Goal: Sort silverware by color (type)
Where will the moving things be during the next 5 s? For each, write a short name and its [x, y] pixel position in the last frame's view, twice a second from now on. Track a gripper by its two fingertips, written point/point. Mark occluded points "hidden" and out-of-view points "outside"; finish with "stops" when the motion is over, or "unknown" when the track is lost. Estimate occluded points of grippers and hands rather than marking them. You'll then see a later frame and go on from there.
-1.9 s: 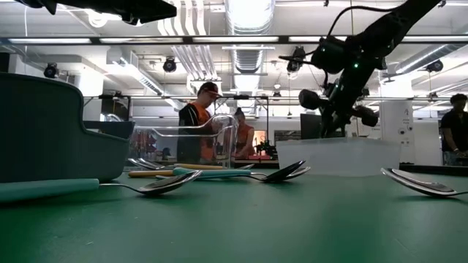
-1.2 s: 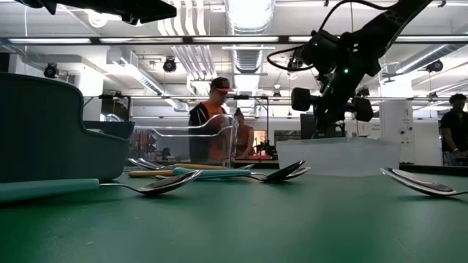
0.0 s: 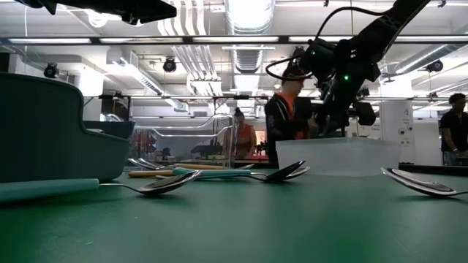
robot's right gripper: [319, 134]/[323, 134] [314, 138]/[318, 139] [317, 146]/[320, 147] [322, 150]/[325, 151] [328, 172]/[331, 172] [329, 166]/[332, 166] [322, 141]/[325, 141] [281, 86]/[283, 87] [285, 63]/[287, 65] [310, 53]/[312, 57] [366, 66]/[374, 78]

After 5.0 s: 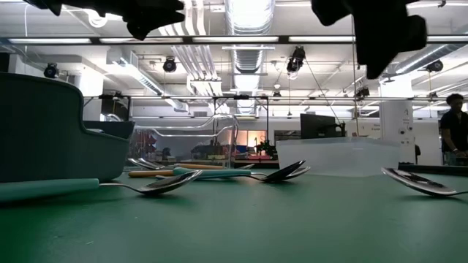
yellow-handled spoon: [426, 185] [426, 185] [426, 185] [426, 185] [421, 185] [408, 148] [363, 82] [277, 60] [227, 39] [208, 27] [197, 29]
robot's left gripper: [184, 16]/[183, 7] [188, 17]/[187, 9] [188, 15]/[187, 8] [189, 16]/[188, 10] [192, 23]/[192, 17] [193, 24]/[192, 18] [190, 18]/[189, 13] [177, 9]/[178, 8] outside outside outside
robot's right gripper: [366, 66]/[374, 78] [450, 115]/[459, 122] outside outside outside outside [359, 85]/[360, 87] [265, 61]/[266, 62] [221, 38]/[222, 39] [203, 13]/[205, 14] [192, 17]/[193, 18]

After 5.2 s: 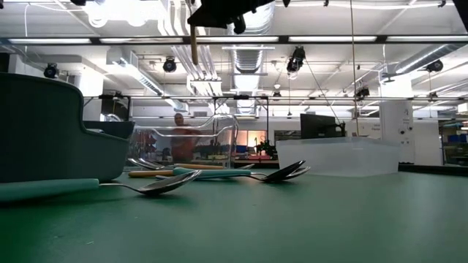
yellow-handled spoon: [193, 31] [184, 42] [185, 55] [190, 69] [193, 75] [194, 78] [194, 79] [187, 77] [175, 79] [173, 86] [175, 91]
robot's left gripper: outside outside outside [155, 9]/[158, 8] [175, 38]/[180, 38] [184, 48]/[189, 49] [186, 48]/[186, 48] [181, 43]/[181, 43] [166, 43]/[166, 43] [161, 66]/[161, 66] [159, 67]/[159, 67]
robot's right gripper: [190, 22]/[191, 23] [183, 42]/[184, 43] [183, 51]/[184, 51] [195, 79]/[197, 79] [196, 82]/[197, 82] [196, 82]/[197, 82] [194, 81]/[198, 81] [193, 81]/[199, 80] [195, 63]/[201, 63] [230, 17]/[233, 17] [256, 15]/[258, 16]

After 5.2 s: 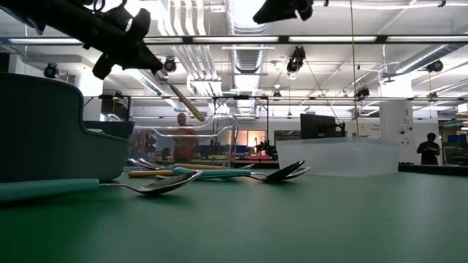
yellow-handled spoon: [176, 92] [177, 95] [176, 95] [179, 92] [179, 91] [178, 89] [180, 94] [182, 99] [173, 118] [177, 132] [179, 135]
robot's left gripper: [160, 66]/[160, 66] [160, 71]/[160, 71] [154, 73]/[154, 73] [155, 67]/[155, 67] [156, 64]/[156, 64] [156, 64]/[159, 61] [149, 58]/[158, 51] [142, 49]/[153, 40] [143, 50]/[154, 41] [143, 52]/[153, 44] [142, 53]/[152, 45]
robot's right gripper: [254, 22]/[256, 24] [219, 41]/[221, 41] [177, 69]/[184, 70] [166, 87]/[174, 88] [170, 89]/[173, 89] [171, 90]/[172, 90] [176, 98]/[177, 98] [175, 102]/[176, 102] [164, 119]/[165, 119] [167, 133]/[168, 133] [170, 141]/[172, 141]

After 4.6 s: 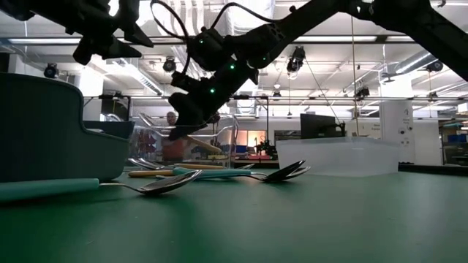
robot's left gripper: [142, 53]/[152, 45] [142, 53]/[152, 45] [145, 53]/[155, 45] [143, 76]/[152, 70] [150, 86]/[153, 86] [156, 104]/[155, 109] [160, 117]/[158, 127] [160, 125]/[158, 136] [160, 127]/[158, 135] [161, 127]/[159, 135] [157, 129]/[155, 137]

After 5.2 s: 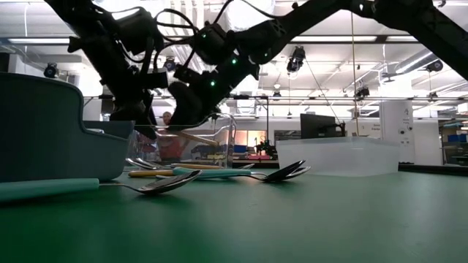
yellow-handled spoon: [176, 132] [178, 131] [178, 131] [174, 138] [174, 143] [175, 142] [170, 159] stops
robot's left gripper: [156, 129]/[155, 137] [156, 130]/[155, 137] [157, 127]/[156, 131] [152, 136]/[152, 140] [152, 138]/[151, 144] [152, 136]/[152, 142] [152, 133]/[152, 141] [163, 119]/[165, 126] [180, 97]/[183, 100] [197, 70]/[198, 69] [197, 55]/[196, 53]
robot's right gripper: [168, 128]/[173, 128] [184, 99]/[189, 100] [215, 48]/[218, 52] [243, 21]/[244, 28] [259, 20]/[260, 26] [259, 26]/[261, 32] [259, 27]/[261, 34] [260, 32]/[263, 39] [256, 51]/[259, 57] [254, 79]/[256, 83] [257, 116]/[259, 118]

